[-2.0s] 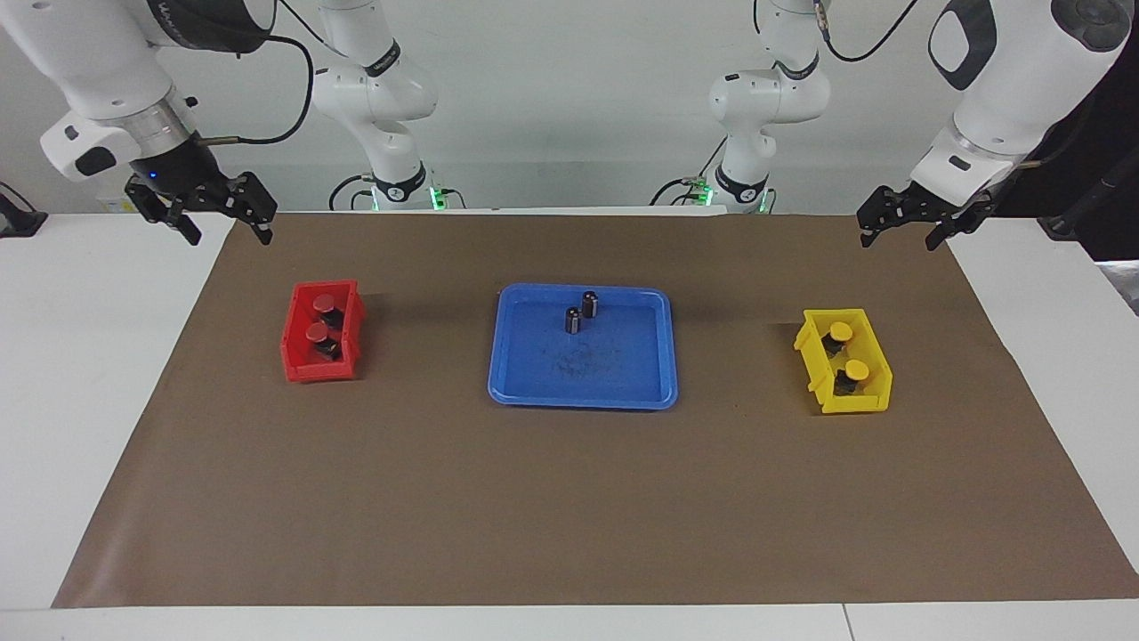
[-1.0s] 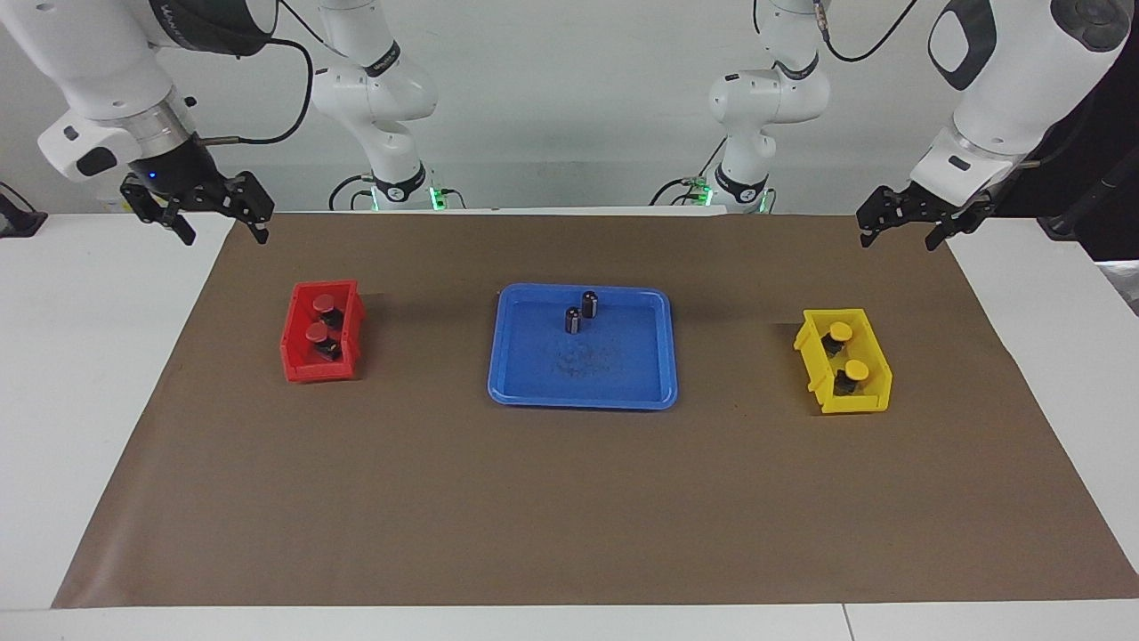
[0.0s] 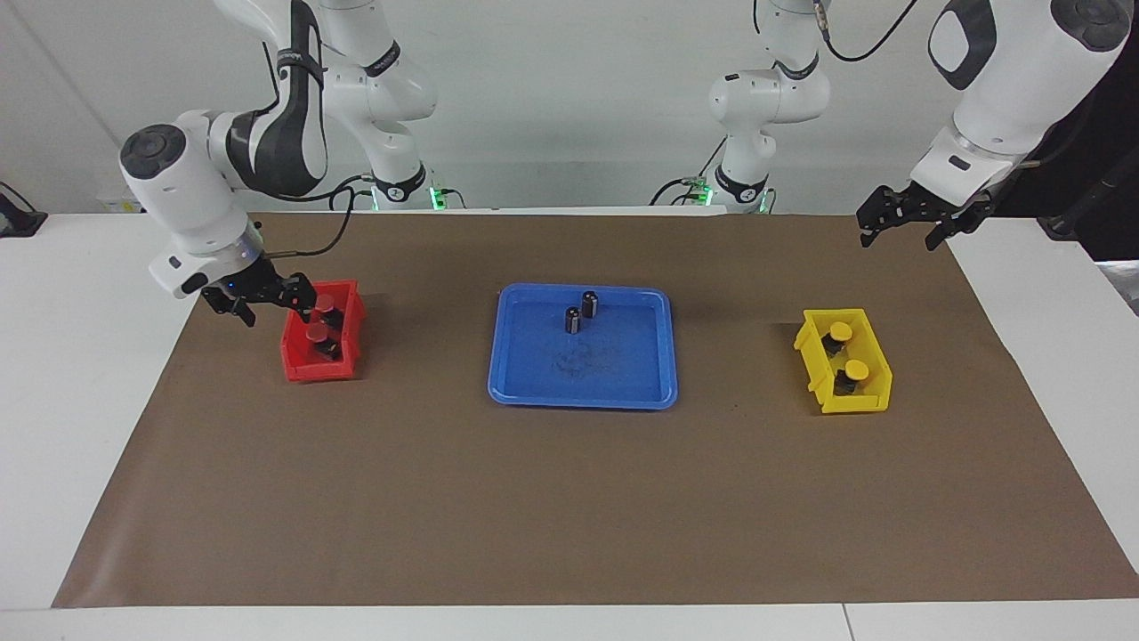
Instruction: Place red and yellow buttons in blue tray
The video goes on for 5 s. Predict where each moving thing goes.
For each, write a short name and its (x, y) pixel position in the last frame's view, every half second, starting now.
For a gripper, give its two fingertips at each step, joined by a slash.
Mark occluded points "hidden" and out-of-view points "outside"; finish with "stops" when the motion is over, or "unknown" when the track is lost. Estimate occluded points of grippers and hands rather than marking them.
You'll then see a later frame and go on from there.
red push button: (324, 340) (324, 340) (324, 340) (324, 340) (324, 340) (324, 340) (323, 338) (320, 330) (421, 334) (524, 347) (568, 362)
robot's left gripper: (869, 242)/(930, 244) (869, 242)/(930, 244) (869, 242)/(930, 244) (869, 242)/(930, 244) (873, 241)/(933, 243) (887, 252)/(944, 251) (871, 282)/(921, 279) (861, 287)/(908, 284) (845, 305)/(884, 303) (836, 322)/(875, 320) (829, 332)/(865, 330)
robot's right gripper: (251, 322)/(305, 320) (272, 337)/(315, 334) (287, 343)/(329, 340) (289, 344)/(328, 342) (295, 344)/(332, 342) (299, 343)/(333, 341) (308, 342)/(330, 341) (294, 331)/(318, 329) (408, 335)/(433, 334) (538, 343)/(561, 344) (557, 362)/(579, 364)

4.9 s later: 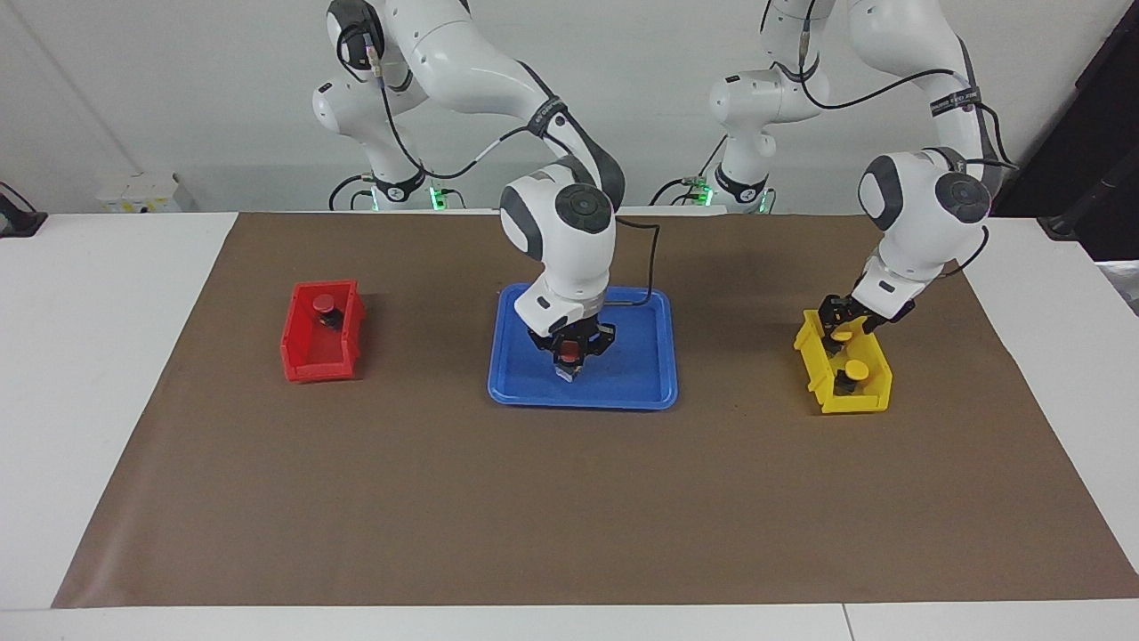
red push button: (329, 312) (329, 312) (329, 312) (329, 312) (329, 312) (329, 312) (329, 312) (329, 312) (329, 312) (324, 304) (392, 310)
yellow push button: (836, 338) (840, 327) (847, 307) (698, 306) (635, 338) (625, 360) (619, 367) stops
robot's left gripper: (829, 332)/(866, 330) (835, 334)/(856, 333) (851, 295)/(875, 294) (683, 297)/(705, 294) (625, 333)/(646, 329) (617, 357)/(638, 353) (608, 360)/(636, 356) (612, 346)/(655, 338) (722, 309)/(775, 306) (893, 284)/(950, 289) (901, 338)/(940, 340)
robot's right gripper: (556, 360)/(578, 362) (558, 365)/(579, 367) (553, 361)/(589, 364) (393, 324)/(433, 325) (301, 300)/(338, 296) (297, 309)/(332, 304) (305, 312)/(339, 307) (309, 311)/(342, 305) (314, 310)/(340, 306) (308, 303)/(330, 299) (406, 301)/(430, 299)

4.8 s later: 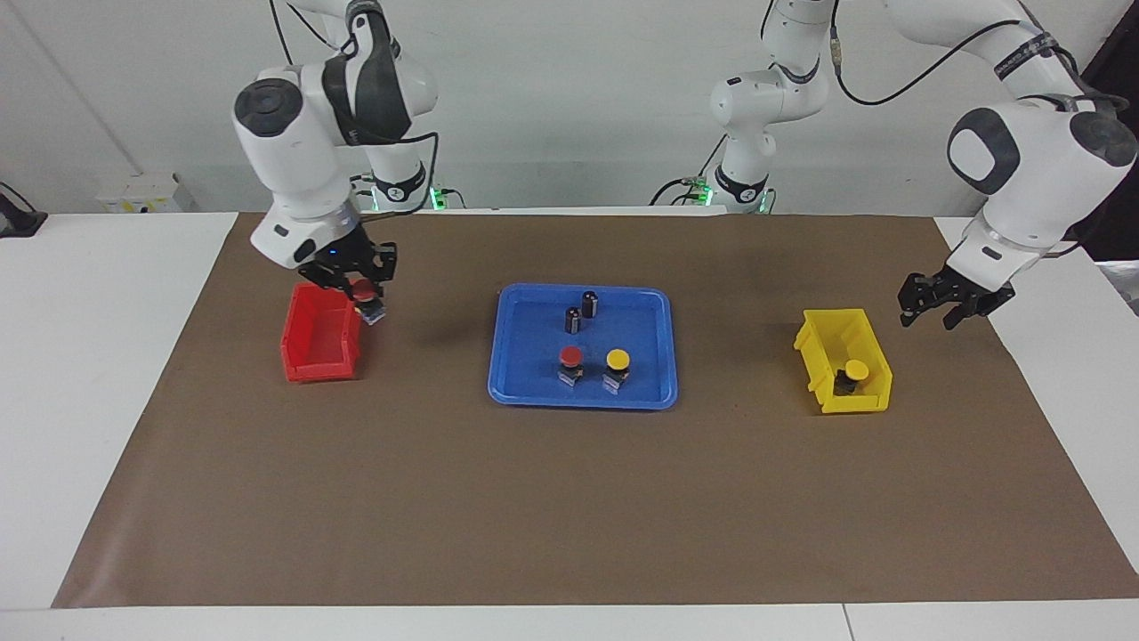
red push button: (368, 304) (444, 324) (519, 343) (523, 354) stops
yellow push button: (851, 377) (851, 377) (851, 377) (851, 377) (851, 377) (858, 364) (808, 351) (718, 348) (675, 354) (658, 359) (647, 361)
robot's left gripper: (908, 320)/(951, 322) (874, 367)/(911, 367) (856, 368)/(893, 369) (847, 369)/(883, 370) (841, 372)/(870, 372) (854, 363)/(876, 363) (801, 345)/(823, 342) (693, 342)/(714, 338) (664, 351)/(685, 351) (644, 355)/(665, 355) (637, 356)/(662, 356)
robot's right gripper: (351, 297)/(376, 293) (492, 323)/(515, 322) (510, 339)/(532, 339) (513, 353)/(534, 353) (489, 353)/(536, 353) (345, 292)/(401, 302) (215, 235)/(276, 240) (208, 232)/(269, 237) (200, 233)/(264, 237) stops

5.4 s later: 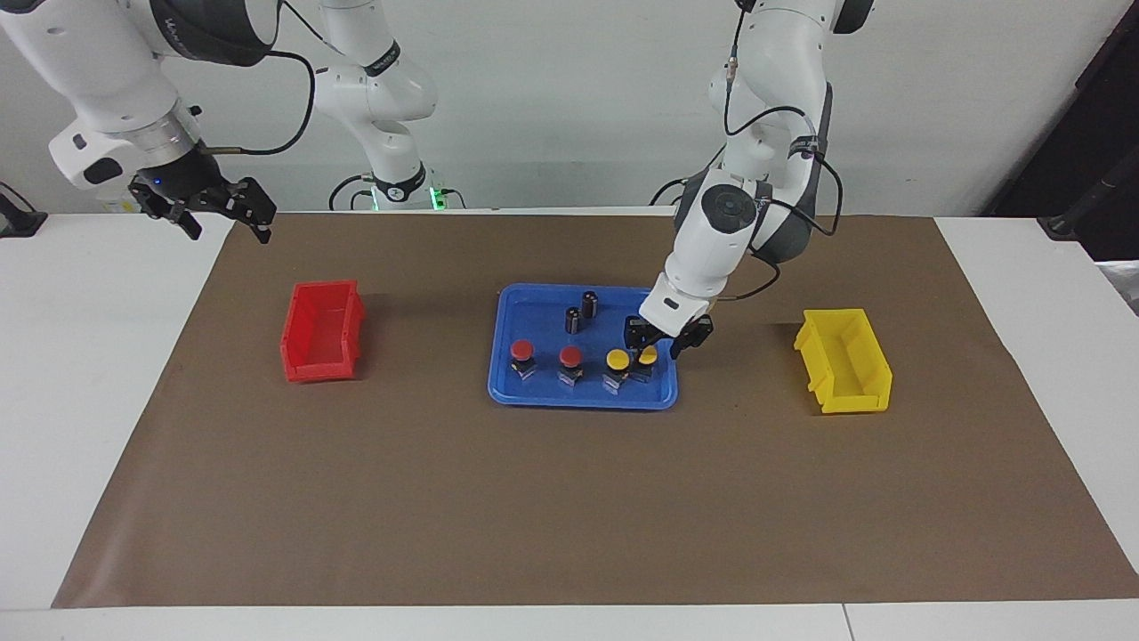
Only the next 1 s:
robot's left gripper: (636, 357)/(671, 356) (683, 322)/(734, 318) (798, 305)/(854, 306)

